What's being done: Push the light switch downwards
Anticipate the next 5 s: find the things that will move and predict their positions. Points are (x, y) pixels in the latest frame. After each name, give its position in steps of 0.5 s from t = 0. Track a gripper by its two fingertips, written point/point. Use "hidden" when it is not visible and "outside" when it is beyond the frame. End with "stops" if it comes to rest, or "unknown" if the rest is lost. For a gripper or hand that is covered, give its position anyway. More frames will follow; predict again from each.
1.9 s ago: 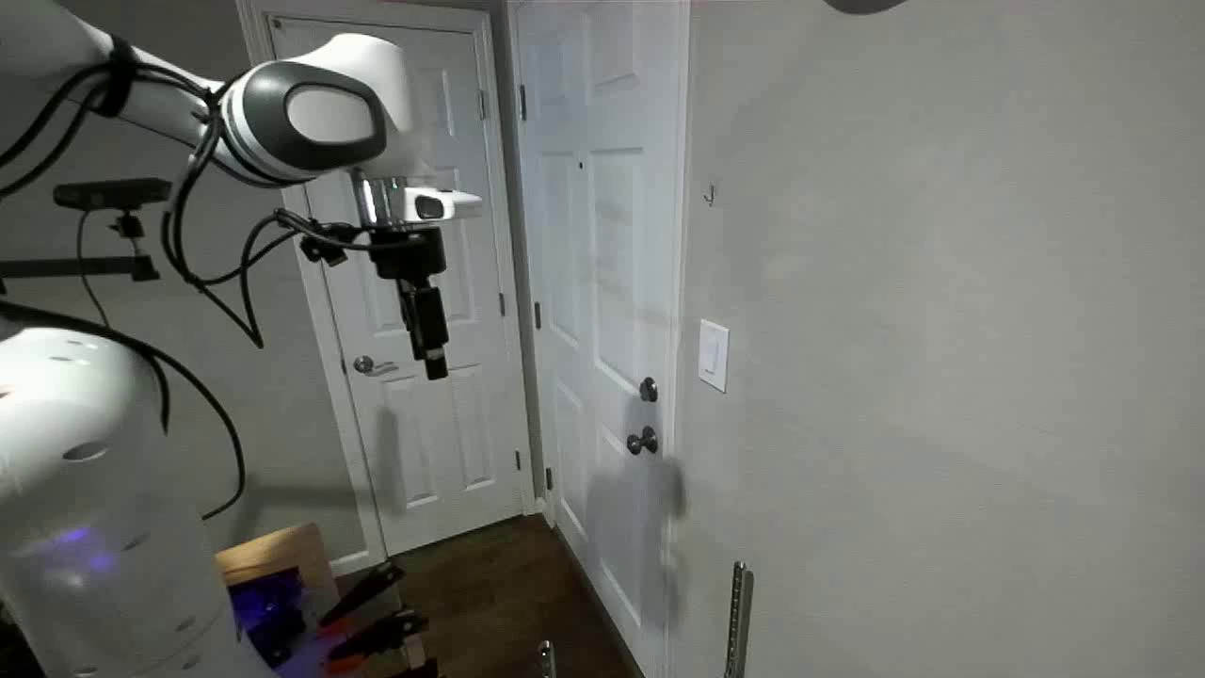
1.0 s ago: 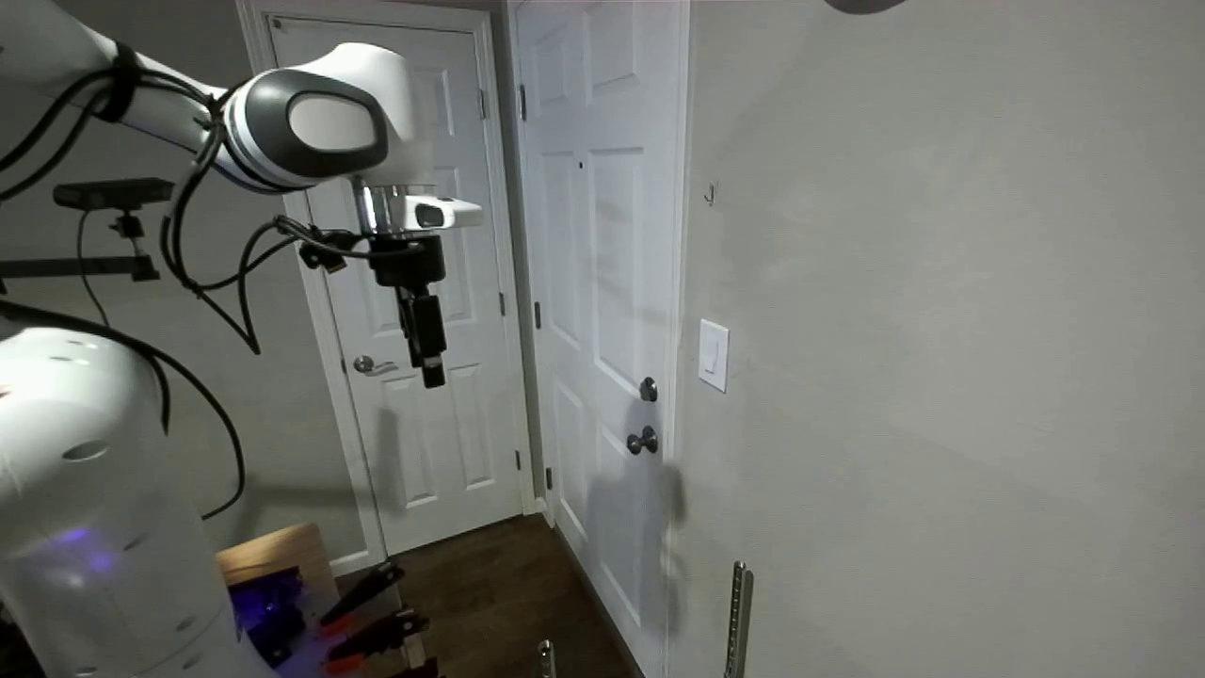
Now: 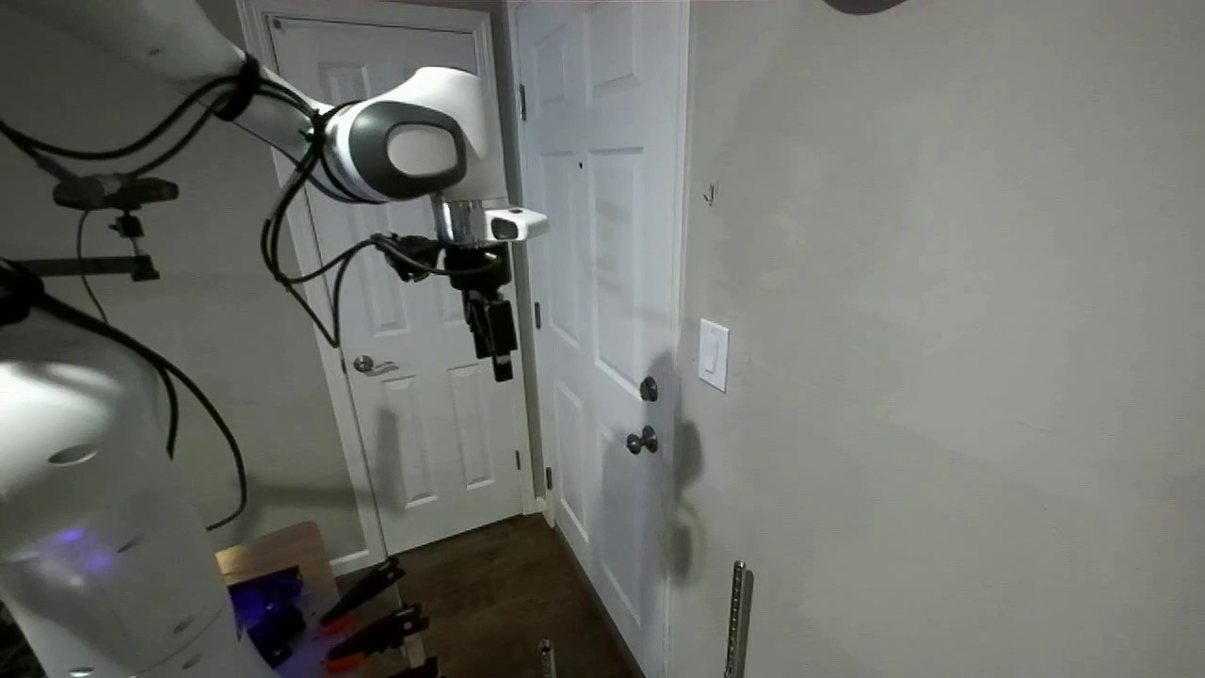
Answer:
gripper: (502, 380)/(486, 359) (560, 370)/(537, 354) (608, 354)/(582, 341) (632, 346)/(605, 333) (632, 347)/(605, 334) (634, 350)/(607, 337) (642, 360)/(615, 345) (655, 376)/(628, 360) (677, 381)/(653, 366) (699, 369)/(678, 356) (709, 369)/(699, 363)

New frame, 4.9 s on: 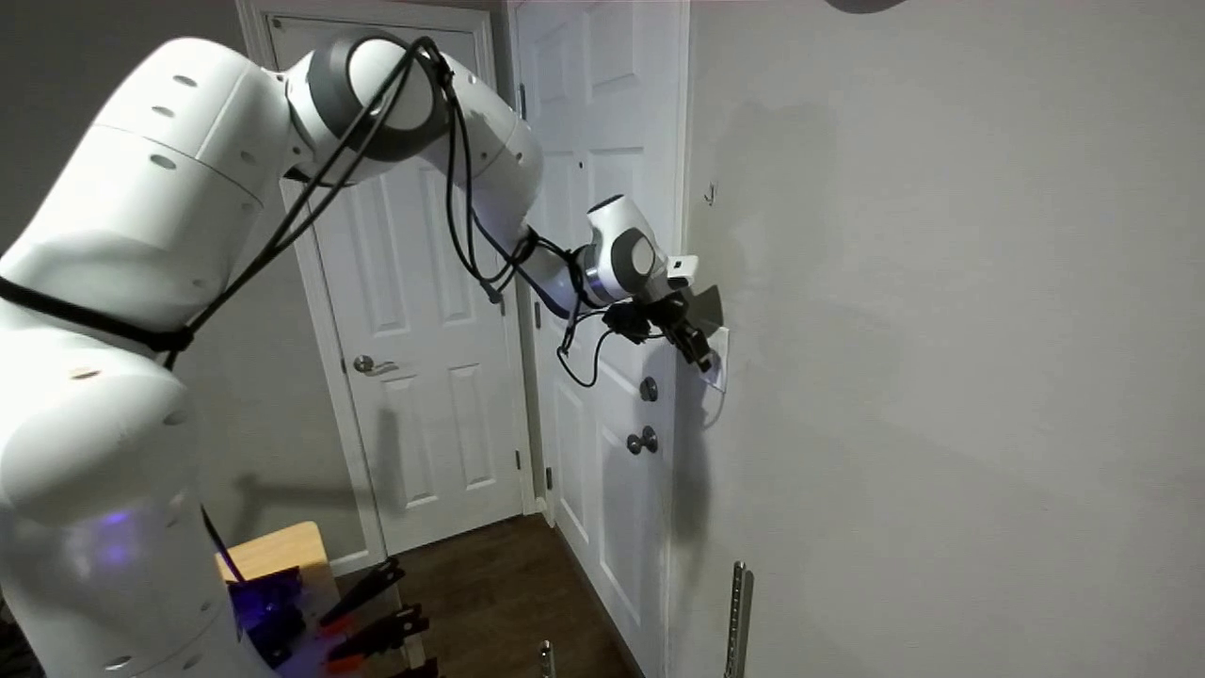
gripper: (707, 369)/(694, 361) (703, 365)/(702, 364) (701, 364)/(701, 364) (676, 359)/(675, 359) (682, 368)/(682, 368) (697, 373)/(697, 372) stops

